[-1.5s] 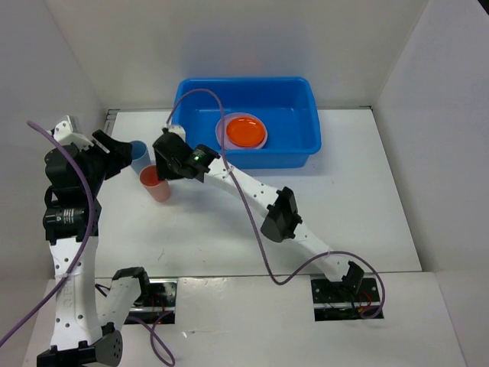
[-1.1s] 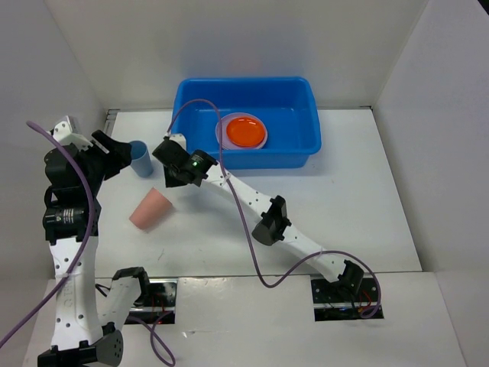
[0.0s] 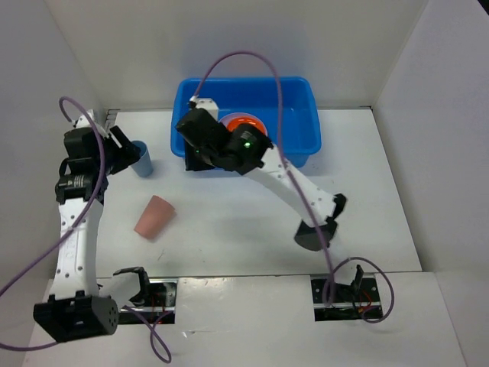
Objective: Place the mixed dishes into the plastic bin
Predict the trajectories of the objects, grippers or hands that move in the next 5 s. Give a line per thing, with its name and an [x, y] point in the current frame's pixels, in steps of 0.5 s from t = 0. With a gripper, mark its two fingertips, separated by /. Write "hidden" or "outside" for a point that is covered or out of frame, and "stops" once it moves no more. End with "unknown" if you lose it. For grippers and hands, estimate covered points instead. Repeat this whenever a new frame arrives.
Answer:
pink cup: [155, 217] [160, 220] [164, 223] [169, 227] [168, 227] [163, 222] [160, 220] [159, 220] [161, 221] [166, 224] [168, 226]
blue cup: [139, 158] [139, 158] [138, 158] [135, 142] [137, 107] [214, 104] [215, 120] [207, 131] [203, 142] [205, 148] [205, 148]
robot's left gripper: [121, 158]/[138, 149] [113, 158]/[126, 149] [119, 162]/[129, 153] [119, 144]/[119, 144] [120, 89]/[120, 89] [203, 107]/[203, 107] [202, 114]/[202, 113] [199, 110]/[208, 109] [154, 82]/[171, 79] [155, 169]/[172, 168] [163, 197]/[180, 198]
robot's right gripper: [188, 161]/[196, 161] [257, 199]/[267, 198] [258, 209]/[269, 209] [267, 209]/[278, 209] [271, 212]/[282, 212] [277, 218]/[287, 219] [278, 219]/[288, 221] [279, 220]/[289, 221] [271, 220]/[282, 222] [261, 222]/[273, 222] [243, 226]/[256, 224]

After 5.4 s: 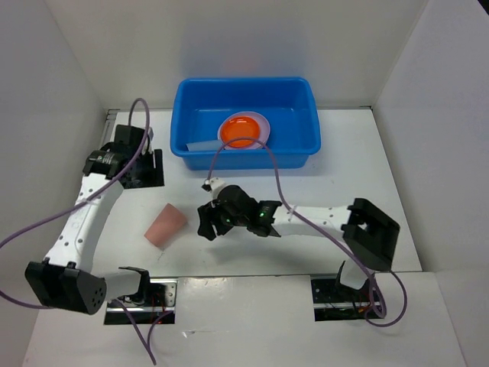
pink cup: [167, 225] [163, 222] [161, 220] [165, 223] [164, 225] [166, 223] [203, 164] [263, 120] [287, 136] [292, 141] [284, 131]
robot's left gripper: [141, 185]/[162, 183] [122, 171]/[144, 167] [120, 173]/[142, 169] [120, 174]/[143, 169] [121, 174]/[144, 169] [121, 174]/[144, 169] [114, 173]/[139, 168] [129, 175]/[151, 171] [138, 182]/[159, 179] [145, 183]/[165, 181] [147, 183]/[167, 182]
robot's right gripper: [199, 232]/[212, 223] [177, 230]/[187, 218] [165, 211]/[174, 199] [165, 216]/[173, 204] [174, 233]/[177, 227] [173, 230]/[173, 230] [199, 183]/[200, 182] [263, 119]/[264, 119] [277, 139]/[278, 139] [283, 139]/[288, 141] [280, 123]/[305, 130]

